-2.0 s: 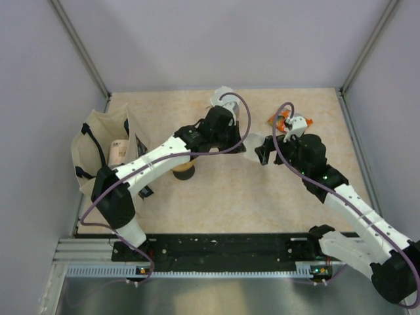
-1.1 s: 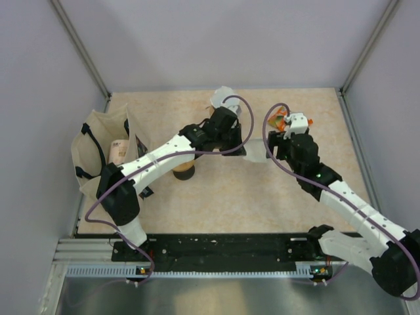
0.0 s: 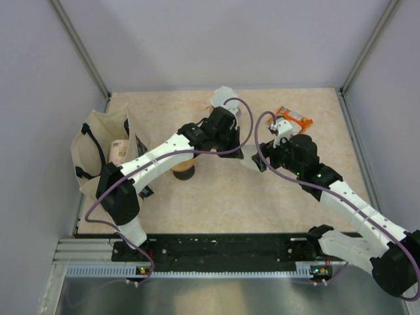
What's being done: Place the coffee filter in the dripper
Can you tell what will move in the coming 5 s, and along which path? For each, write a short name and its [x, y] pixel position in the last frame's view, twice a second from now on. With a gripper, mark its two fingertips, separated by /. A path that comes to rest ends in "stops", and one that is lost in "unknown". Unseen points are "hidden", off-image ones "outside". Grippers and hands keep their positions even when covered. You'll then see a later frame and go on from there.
white paper coffee filter: [252, 158] [253, 160] [253, 162] [254, 156] [246, 159] [244, 159] [237, 156] [199, 141] [184, 144] [178, 145] [175, 144]
robot's left gripper: [242, 157]/[242, 157] [241, 162]/[241, 162] [240, 163]/[240, 163] [240, 161]/[241, 161] [236, 159]/[236, 159] [233, 157]/[233, 157] [225, 154]/[225, 154] [187, 143]/[187, 143] [168, 148]/[168, 148] [166, 152]/[167, 152] [163, 153]/[171, 148]
robot's right gripper: [253, 156]/[267, 149] [257, 150]/[267, 142] [256, 151]/[256, 150] [259, 144]/[259, 144] [252, 151]/[252, 150] [255, 149]/[255, 149] [250, 151]/[268, 134] [267, 143]/[290, 134] [269, 142]/[293, 135] stops

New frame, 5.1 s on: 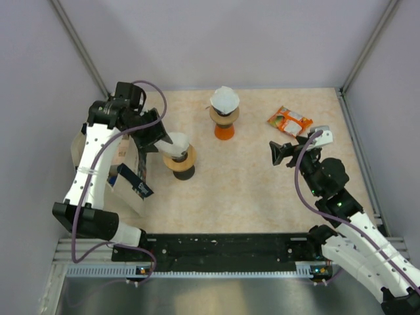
robot's left gripper: [158, 150]/[171, 142] [155, 143]/[168, 136] [164, 140]/[171, 139] [169, 146]/[175, 145] [172, 154]/[177, 153] [174, 153]/[180, 152] [174, 153]/[181, 152] [172, 153]/[183, 151] [173, 153]/[182, 151] [175, 152]/[179, 151] [176, 146]/[178, 146]

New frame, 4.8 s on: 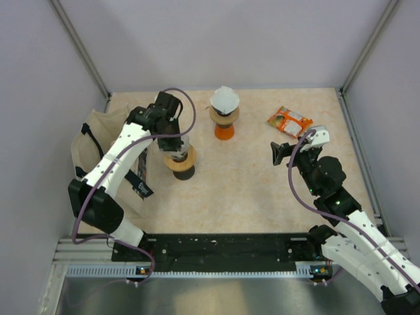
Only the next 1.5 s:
robot's left gripper: [177, 150]/[179, 150] [168, 134]/[174, 133] [134, 130]/[160, 122] [129, 133]/[154, 123]
robot's right gripper: [272, 142]/[298, 137] [272, 142]/[298, 137] [283, 139]/[309, 138] [297, 136]/[325, 141]

